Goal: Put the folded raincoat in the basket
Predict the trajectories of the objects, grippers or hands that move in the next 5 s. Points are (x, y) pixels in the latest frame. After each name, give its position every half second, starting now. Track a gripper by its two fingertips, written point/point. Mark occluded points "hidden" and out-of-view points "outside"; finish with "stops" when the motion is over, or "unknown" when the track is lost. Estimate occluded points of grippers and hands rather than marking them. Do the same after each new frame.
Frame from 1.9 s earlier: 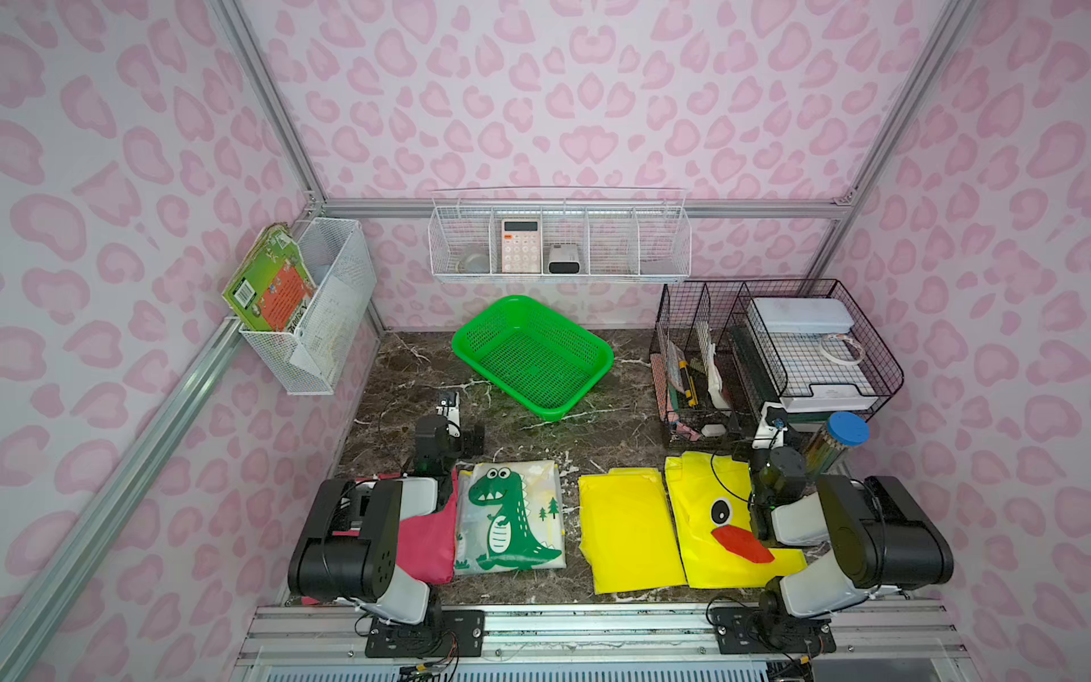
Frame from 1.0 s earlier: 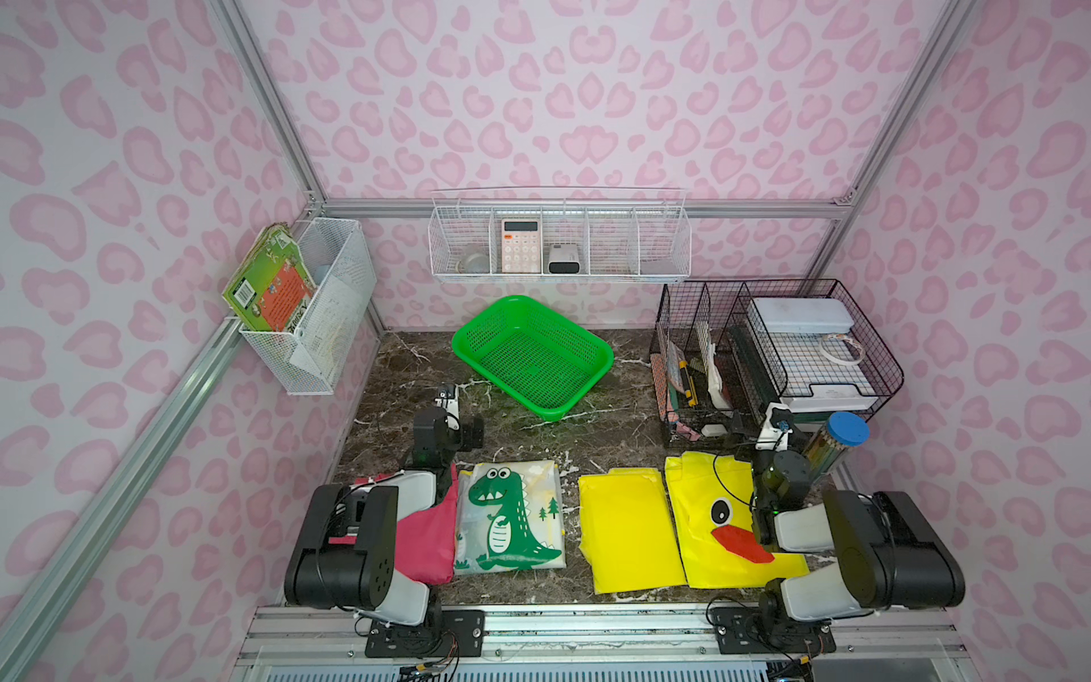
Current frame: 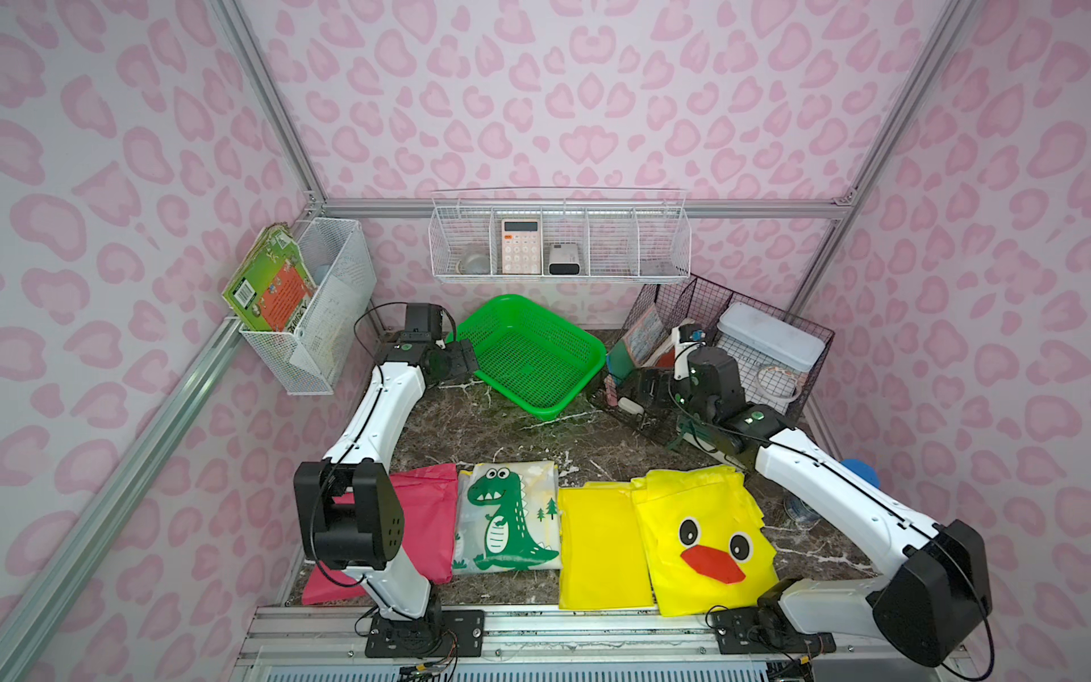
green plastic basket: (527, 355) (518, 356) (518, 356) (518, 356) (518, 356) (518, 356) (518, 356) (517, 358) (514, 364) (512, 371) (514, 377)
robot's left gripper: (428, 373)/(469, 359) (436, 390)/(476, 374) (443, 392)/(482, 377) (444, 389)/(484, 374) (446, 390)/(485, 376) (450, 392)/(489, 377) (436, 387)/(473, 368) (439, 388)/(472, 366) (448, 413)/(481, 390) (487, 441)/(519, 416) (536, 449)/(568, 424)
robot's right gripper: (633, 372)/(675, 371) (669, 378)/(713, 381) (646, 402)/(681, 395) (625, 465)/(660, 458) (702, 434)/(740, 451) (719, 410)/(753, 434) (684, 411)/(717, 423) (614, 434)/(649, 437) (593, 422)/(626, 424) (585, 411)/(618, 414) (589, 410)/(622, 415)

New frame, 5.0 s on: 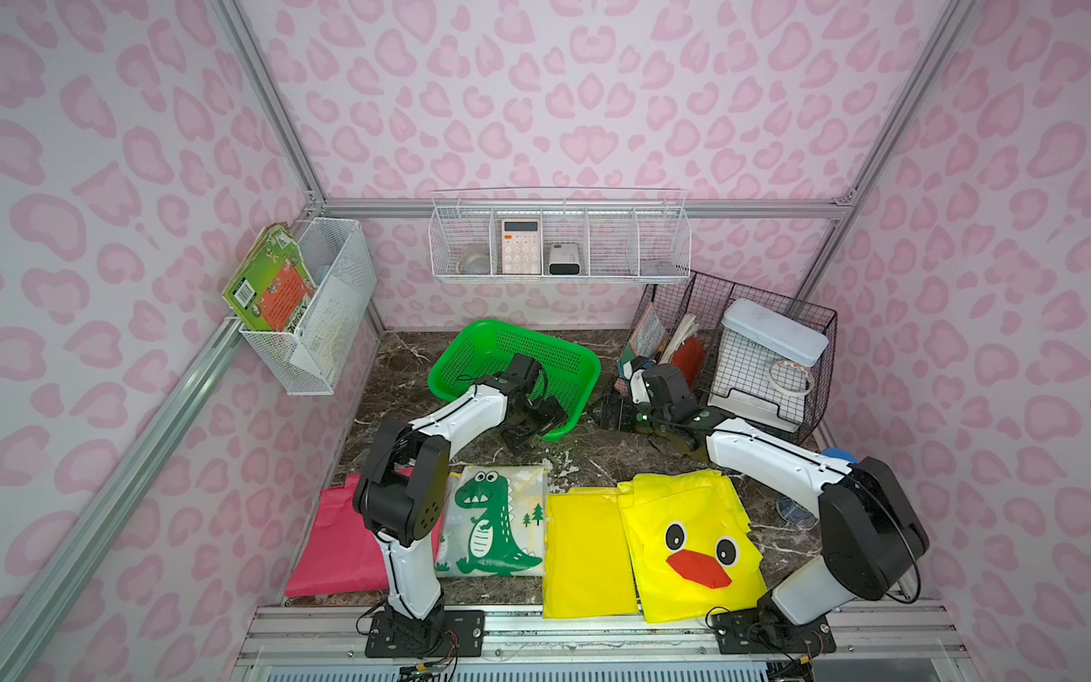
folded dinosaur raincoat: (493, 520) (493, 520) (493, 520) (493, 520) (493, 520) (489, 522) (488, 523) (488, 523) (489, 521) (504, 501) (523, 489)
robot's left gripper: (533, 449)/(565, 423) (562, 439)/(593, 413) (545, 428)/(581, 407) (492, 435)/(536, 420) (454, 471)/(498, 451) (455, 475)/(499, 455) (457, 479)/(500, 460) (458, 480)/(502, 461) (458, 483)/(501, 464) stops
robot's right gripper: (589, 410)/(622, 415) (601, 418)/(635, 423) (600, 418)/(633, 423) (570, 451)/(603, 446) (534, 491)/(561, 481) (525, 492)/(543, 487) (540, 474)/(540, 474) (521, 484)/(545, 478) (525, 484)/(531, 483) (544, 454)/(545, 454) (563, 449)/(563, 449)

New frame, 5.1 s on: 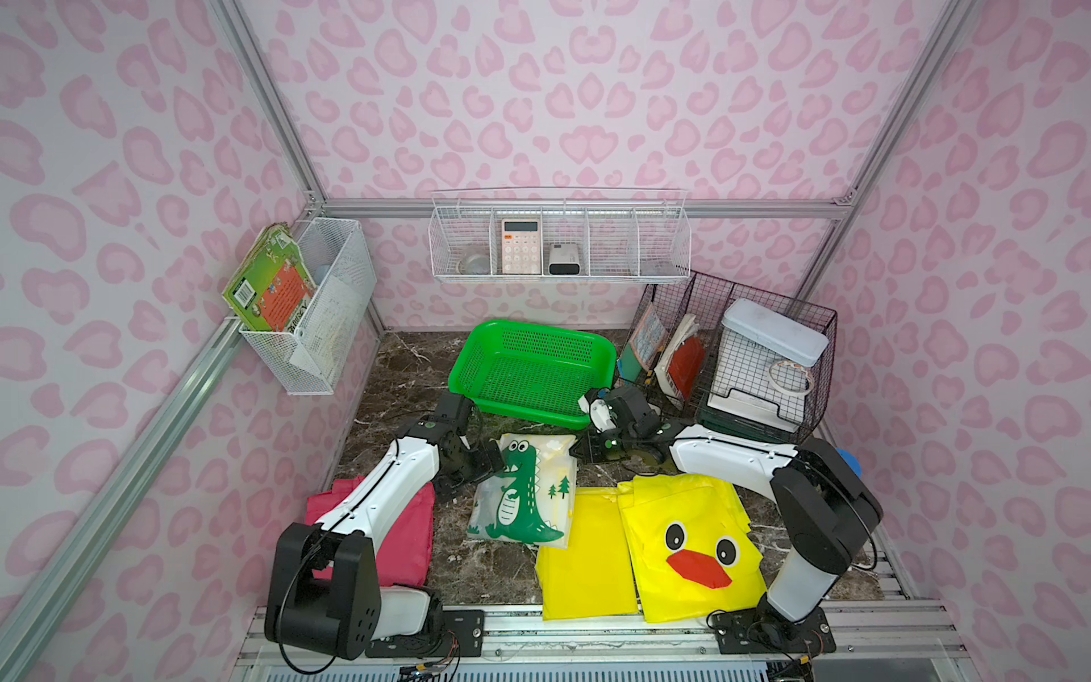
folded dinosaur raincoat: (527, 489) (534, 493) (537, 491) (525, 473) (527, 423) (538, 372) (540, 355) (536, 364) (545, 373) stops
robot's left gripper: (463, 492)/(502, 470) (478, 507)/(511, 485) (493, 497)/(495, 495) (476, 476)/(478, 475) (481, 430)/(483, 428) (495, 371)/(497, 370) (500, 356)/(502, 354) (497, 369)/(498, 368) (489, 371)/(506, 359) (481, 367)/(504, 351) (497, 447)/(526, 434)
robot's right gripper: (570, 452)/(570, 452) (580, 459)/(581, 459) (581, 460)/(582, 460) (572, 451)/(572, 451) (576, 395)/(576, 395) (586, 348)/(586, 348) (586, 329)/(587, 329) (577, 339)/(581, 341) (570, 334)/(587, 340) (557, 342)/(577, 344) (573, 444)/(597, 438)

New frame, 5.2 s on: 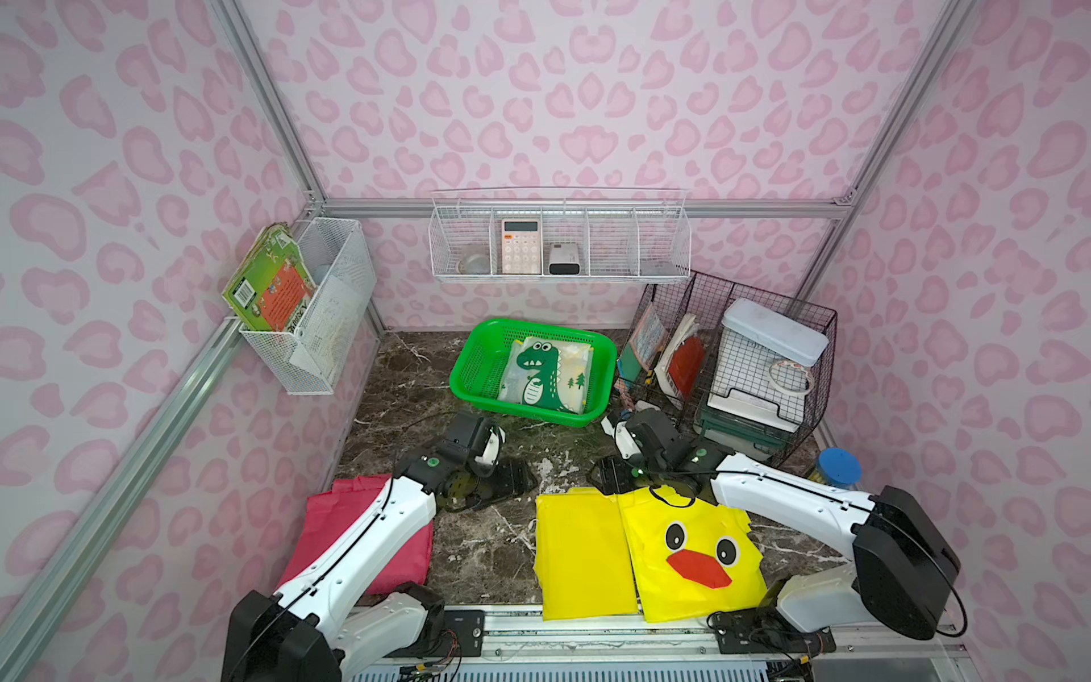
folded plain yellow raincoat: (586, 552) (586, 552) (584, 549) (570, 529) (558, 514) (555, 516) (545, 492) (542, 420) (542, 368) stops
robot's left gripper: (506, 495)/(537, 485) (517, 543)/(548, 534) (537, 544)/(556, 538) (535, 513)/(536, 512) (521, 499)/(523, 498) (520, 503)/(522, 503) (516, 481)/(518, 480) (508, 404)/(510, 403) (512, 349)/(513, 348) stops
robot's right gripper: (587, 477)/(612, 471) (594, 471)/(619, 467) (604, 464)/(628, 462) (596, 474)/(621, 472) (585, 494)/(609, 490) (584, 505)/(587, 504) (578, 487)/(578, 487) (577, 408)/(577, 408) (572, 362)/(572, 363) (568, 357)/(568, 357) (565, 373)/(565, 373)

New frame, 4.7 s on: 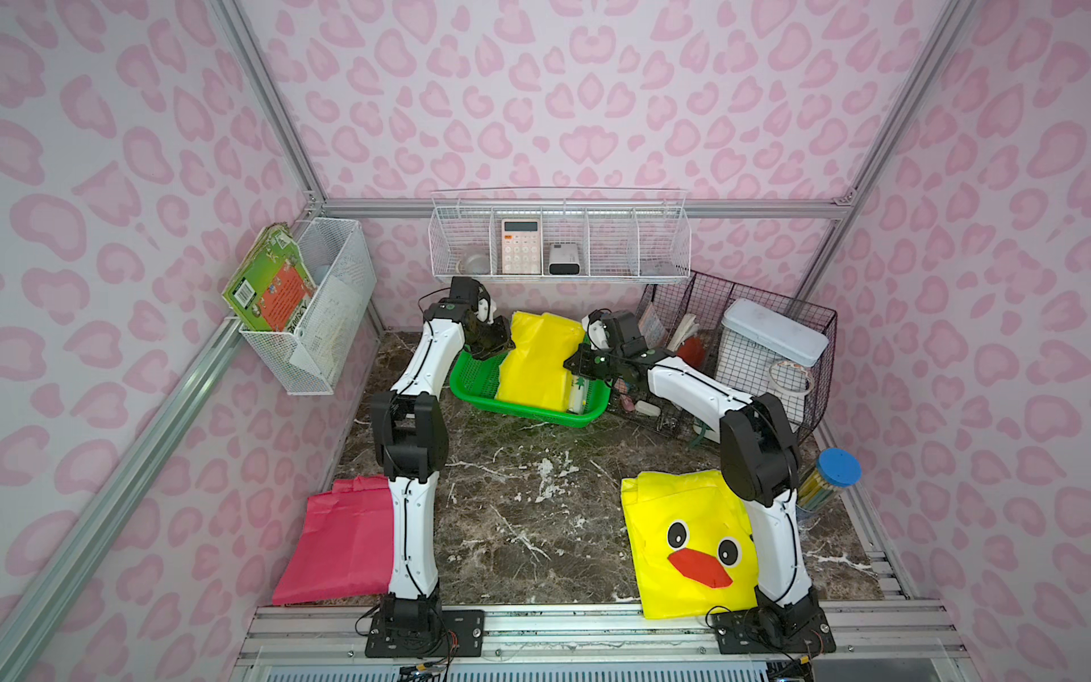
folded yellow duck raincoat: (692, 544) (692, 544) (692, 544) (692, 544) (692, 544) (692, 544) (692, 544) (692, 544) (692, 544) (692, 541) (652, 517)
robot's left gripper: (513, 346)/(514, 345) (505, 354)/(519, 347) (494, 345)/(522, 332) (498, 358)/(528, 347) (506, 359)/(535, 347) (518, 406)/(550, 398) (555, 478)/(592, 477) (597, 500)/(633, 502) (618, 507)/(647, 507) (630, 505)/(631, 504) (593, 481)/(594, 481)
robot's right gripper: (564, 364)/(564, 364) (562, 372)/(569, 374) (560, 362)/(576, 365) (539, 365)/(553, 368) (540, 353)/(556, 357) (563, 363)/(583, 365) (606, 414)/(631, 418) (645, 427)/(671, 436) (654, 424)/(680, 434) (659, 420)/(685, 429) (629, 442)/(656, 445)

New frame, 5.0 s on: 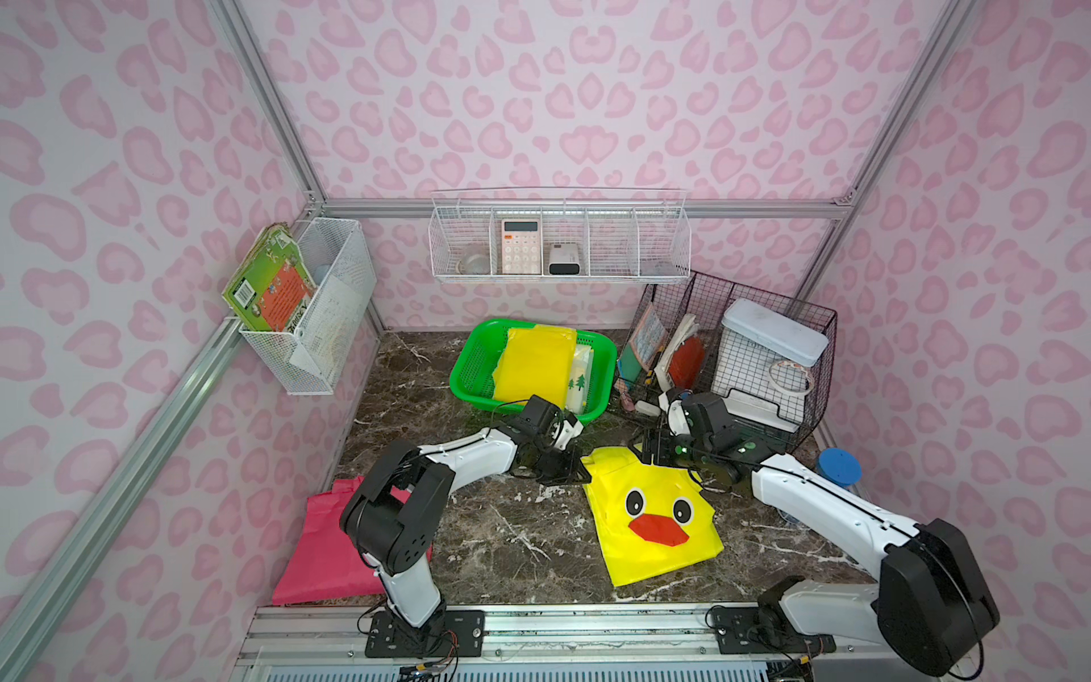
folded yellow duck raincoat: (649, 515) (617, 517) (616, 517) (610, 519) (599, 496) (574, 444) (541, 391) (533, 368) stops
robot's left gripper: (590, 481)/(591, 481) (557, 484)/(559, 484) (556, 483)/(558, 483) (556, 484)/(558, 483) (554, 473)/(555, 473) (530, 416)/(531, 416) (505, 351)/(506, 350) (498, 335)/(499, 335) (487, 339)/(507, 325) (489, 354)/(510, 341) (503, 369)/(526, 359)
robot's right gripper: (630, 444)/(657, 447) (646, 467)/(674, 472) (647, 493)/(673, 497) (655, 506)/(656, 507) (648, 487)/(649, 487) (627, 449)/(627, 449) (583, 394)/(583, 394) (572, 362)/(572, 363) (573, 359)/(574, 359) (567, 353)/(575, 357) (566, 358)/(586, 366)

